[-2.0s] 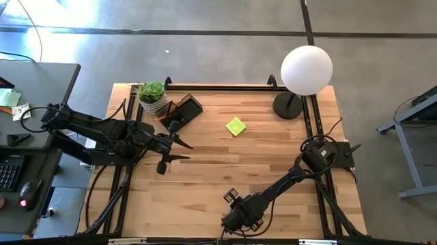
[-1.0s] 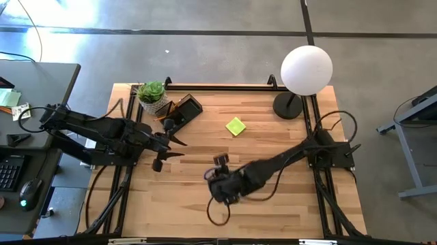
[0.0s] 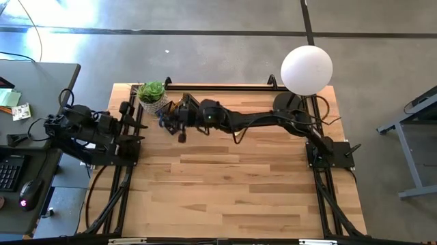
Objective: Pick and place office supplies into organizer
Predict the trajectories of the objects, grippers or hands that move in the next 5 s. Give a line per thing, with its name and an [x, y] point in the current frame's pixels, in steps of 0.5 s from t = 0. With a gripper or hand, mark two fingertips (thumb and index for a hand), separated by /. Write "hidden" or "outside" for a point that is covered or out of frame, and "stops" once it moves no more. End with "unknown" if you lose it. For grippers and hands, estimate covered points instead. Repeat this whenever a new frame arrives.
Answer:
blue-handled scissors: [163, 120] [165, 105] [167, 103] [168, 108] [168, 112] [167, 114] [163, 117] stops
robot's right gripper: [163, 118]/[163, 114] [164, 104]/[165, 100] [167, 98]/[169, 94] [167, 105]/[169, 101] [164, 113]/[167, 106] [166, 116]/[169, 108] [164, 115]/[167, 107] [175, 115]/[177, 107] [225, 130]/[226, 125] [235, 139]/[235, 134] [233, 135]/[233, 131]

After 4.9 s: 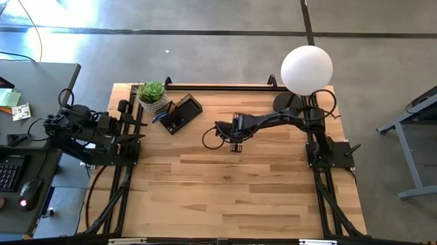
robot's right gripper: [235, 135]/[235, 130] [231, 137]/[232, 133] [230, 137]/[230, 133] [231, 135]/[231, 134] [230, 133]/[230, 133] [239, 132]/[238, 129] [241, 131]/[238, 126] [240, 128]/[238, 125] [234, 130]/[234, 130] [232, 129]/[231, 128] [238, 131]/[236, 125]

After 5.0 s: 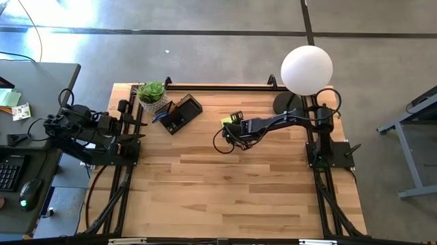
green sticky note pad: [229, 124] [228, 123] [228, 123] [220, 120] [202, 114] [195, 110] [192, 108] [191, 105] [190, 106] stops
human hand: outside outside outside outside outside outside outside [223, 244]/[229, 240] [216, 244]/[222, 240] [202, 243]/[210, 238] [207, 243]/[214, 238]
robot's left gripper: [148, 126]/[146, 135] [148, 126]/[146, 135] [148, 126]/[146, 135] [148, 126]/[146, 135] [148, 126]/[146, 135] [147, 126]/[146, 135] [153, 127]/[151, 136] [164, 130]/[163, 138] [171, 134]/[170, 142] [168, 131]/[167, 139] [168, 132]/[167, 140]
robot's right gripper: [238, 131]/[236, 125] [235, 129]/[234, 125] [234, 129]/[233, 125] [232, 127]/[232, 126] [211, 116]/[211, 116] [203, 110]/[203, 110] [200, 107]/[200, 107] [199, 105]/[199, 105] [197, 107]/[197, 107] [194, 106]/[194, 106] [196, 109]/[194, 106]

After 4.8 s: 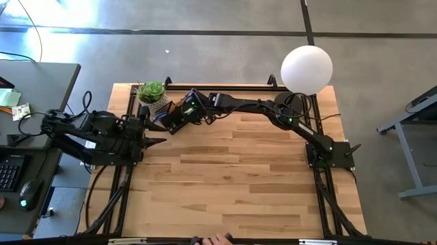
robot's left gripper: [168, 132]/[167, 140] [168, 132]/[167, 140] [168, 131]/[168, 139] [179, 132]/[180, 139] [193, 140]/[193, 140] [202, 126]/[202, 126] [201, 116]/[201, 116] [196, 116]/[196, 116] [192, 110]/[192, 110] [194, 109]/[194, 109] [213, 117]/[213, 117]
robot's right gripper: [195, 108]/[194, 106] [197, 111]/[194, 107] [200, 112]/[198, 108] [226, 123]/[226, 123] [243, 142]/[243, 141] [251, 149]/[251, 148] [252, 153]/[252, 153] [253, 155]/[253, 154] [253, 153]/[253, 152] [253, 154]/[254, 153] [255, 146]/[256, 146]

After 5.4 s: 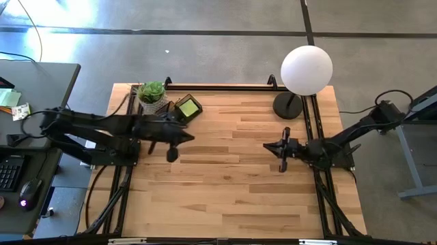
robot's left gripper: [196, 137]/[196, 137] [177, 142]/[177, 142] [165, 153]/[165, 153] [167, 151]/[167, 151] [169, 150]/[169, 150] [171, 142]/[171, 142] [175, 143]/[175, 143] stops
robot's right gripper: [263, 145]/[263, 145] [265, 140]/[265, 140] [274, 138]/[274, 138] stops

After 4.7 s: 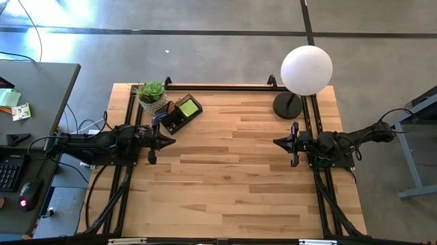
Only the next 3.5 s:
human hand: outside outside outside outside [1, 223]/[8, 211] [4, 208]/[20, 191] [5, 202]/[25, 184] [5, 202]/[25, 184]

